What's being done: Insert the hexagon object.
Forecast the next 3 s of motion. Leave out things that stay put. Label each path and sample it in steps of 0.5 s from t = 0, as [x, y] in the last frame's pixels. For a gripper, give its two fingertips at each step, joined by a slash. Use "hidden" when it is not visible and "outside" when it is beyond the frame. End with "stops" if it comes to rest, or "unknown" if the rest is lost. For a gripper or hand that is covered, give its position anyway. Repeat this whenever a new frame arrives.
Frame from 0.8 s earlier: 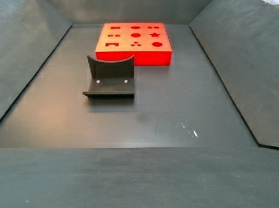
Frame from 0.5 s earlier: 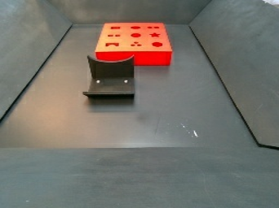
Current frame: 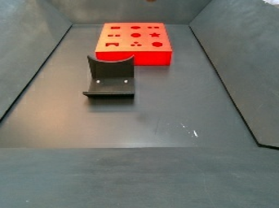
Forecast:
brown hexagon peg: [151, 0] [151, 7] [153, 13] [155, 19] [157, 24] [159, 28] [160, 30]
robot gripper: outside outside outside outside [151, 17]/[164, 21] [153, 21]/[166, 24] [154, 24]/[167, 27]

